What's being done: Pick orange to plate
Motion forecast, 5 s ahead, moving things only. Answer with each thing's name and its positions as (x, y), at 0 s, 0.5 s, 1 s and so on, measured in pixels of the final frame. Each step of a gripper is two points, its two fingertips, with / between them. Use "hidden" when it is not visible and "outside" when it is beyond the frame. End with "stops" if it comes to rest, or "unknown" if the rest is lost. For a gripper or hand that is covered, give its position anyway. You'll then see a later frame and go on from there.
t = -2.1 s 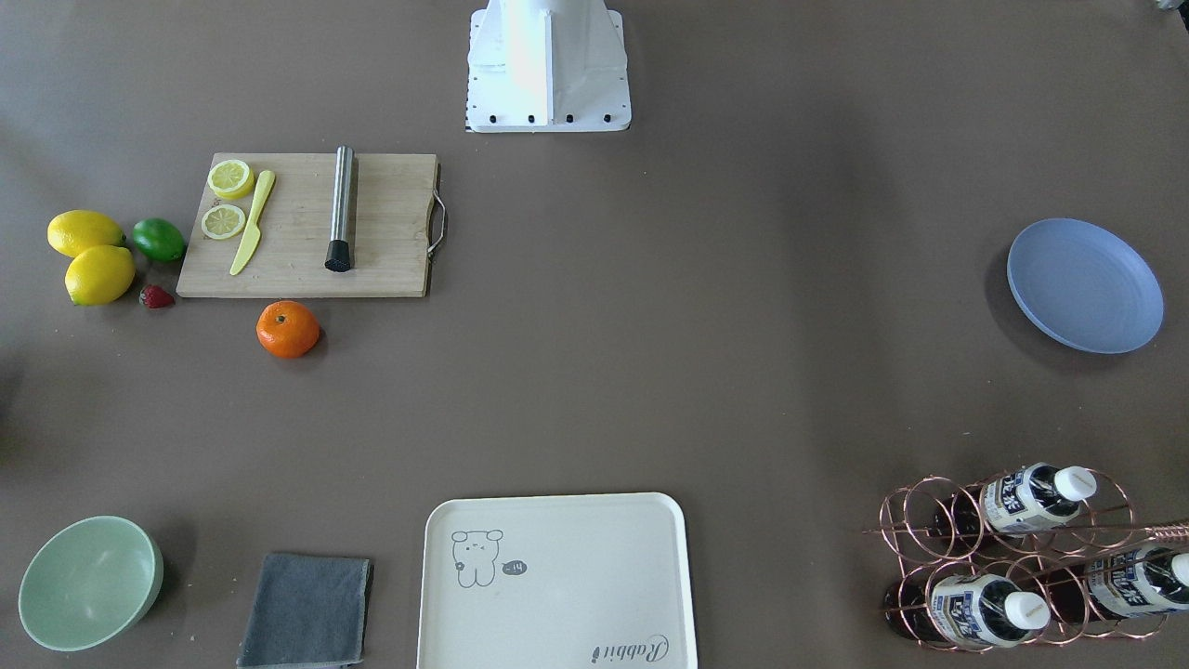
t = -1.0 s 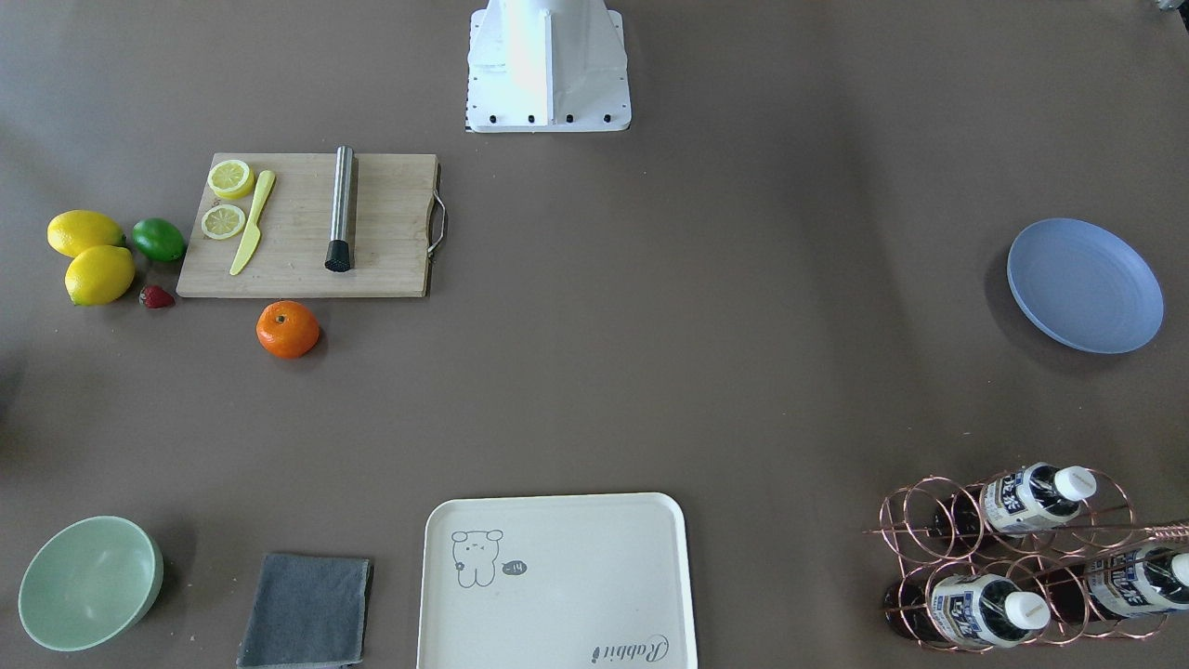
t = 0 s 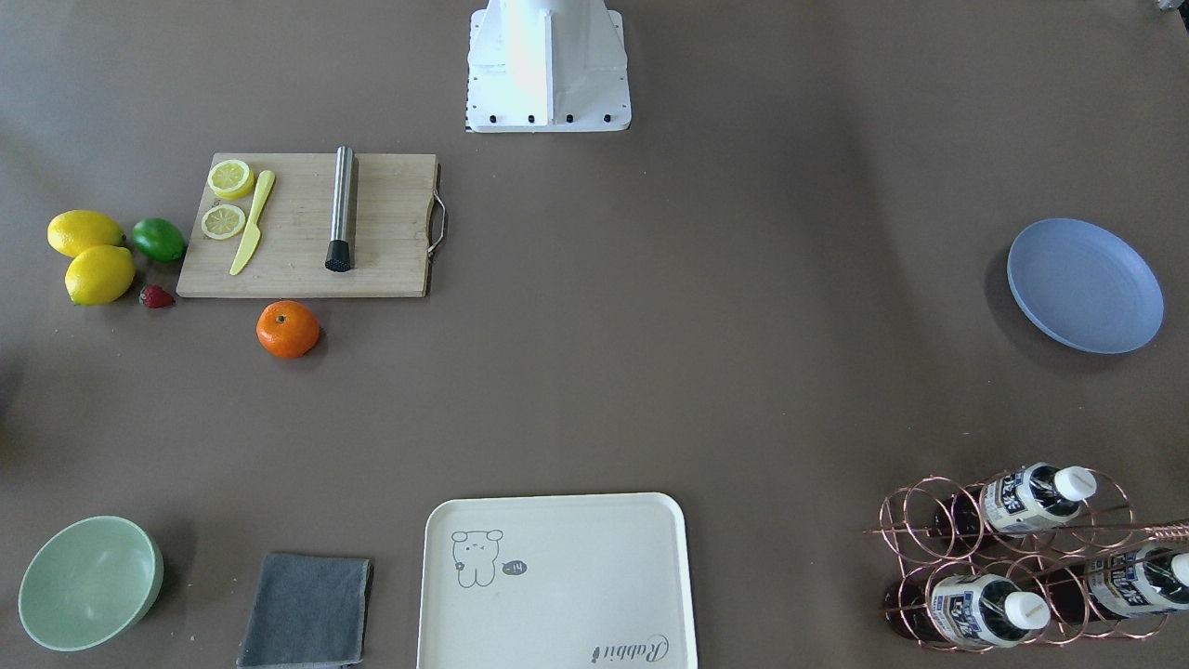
robot's left gripper: outside outside outside outside outside outside outside outside outside/(1170, 294) outside/(1155, 296) (1169, 298)/(1161, 296)
robot's right gripper: outside outside outside outside outside (128, 251)/(58, 267) (264, 276)/(198, 287) (301, 287)/(235, 300) stops

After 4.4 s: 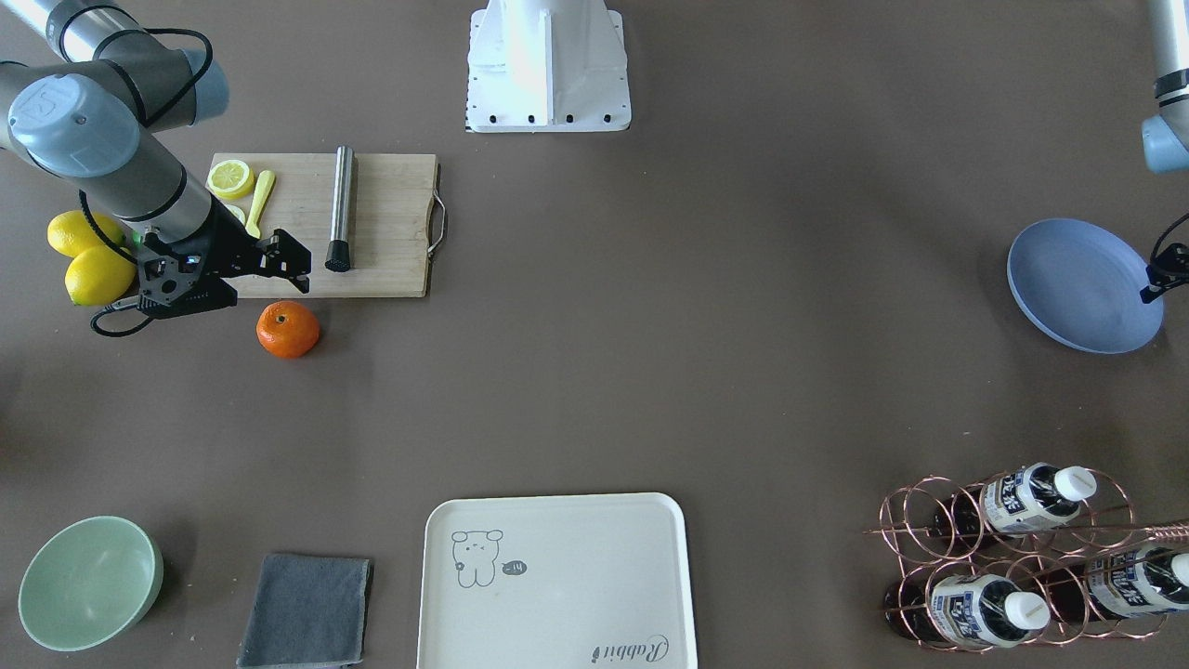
orange: (288, 329) (288, 329) (288, 329) (288, 329) (288, 329) (288, 329) (288, 329) (288, 329) (350, 311) (455, 280) (549, 253)
blue plate: (1085, 284) (1069, 288) (1053, 292) (969, 290) (824, 282) (684, 275) (632, 273) (579, 272) (557, 271) stops
robot's left gripper: outside/(1156, 295) (1175, 299)/(1157, 296) (1151, 300)/(1149, 299) (1090, 294)/(1089, 293) (896, 273)/(894, 272) (743, 270)/(741, 270) (660, 262)/(658, 262) (637, 259)/(635, 259) (653, 259)/(620, 257) (751, 280)/(696, 274) (822, 295)/(765, 287)
robot's right gripper: (305, 288)/(239, 300) (306, 288)/(240, 300) (307, 288)/(242, 300) (308, 288)/(242, 300) (314, 296)/(249, 306) (316, 313)/(250, 323) (318, 321)/(253, 330) (320, 326)/(259, 335) (334, 327)/(279, 335) (484, 279)/(430, 285) (577, 253)/(526, 257)

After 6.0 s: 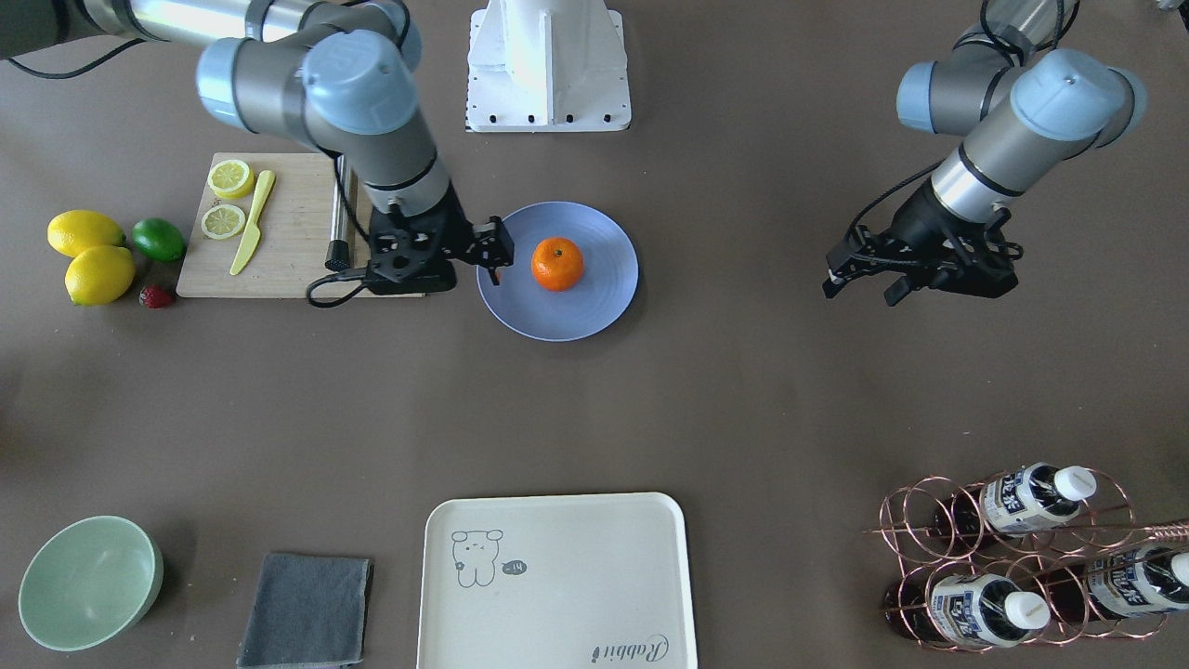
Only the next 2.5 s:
robot's left gripper: (884, 301)/(826, 294) (1097, 288)/(1033, 278) outside outside stops
robot's right gripper: (495, 281)/(426, 285) (138, 321)/(54, 337) outside outside outside outside

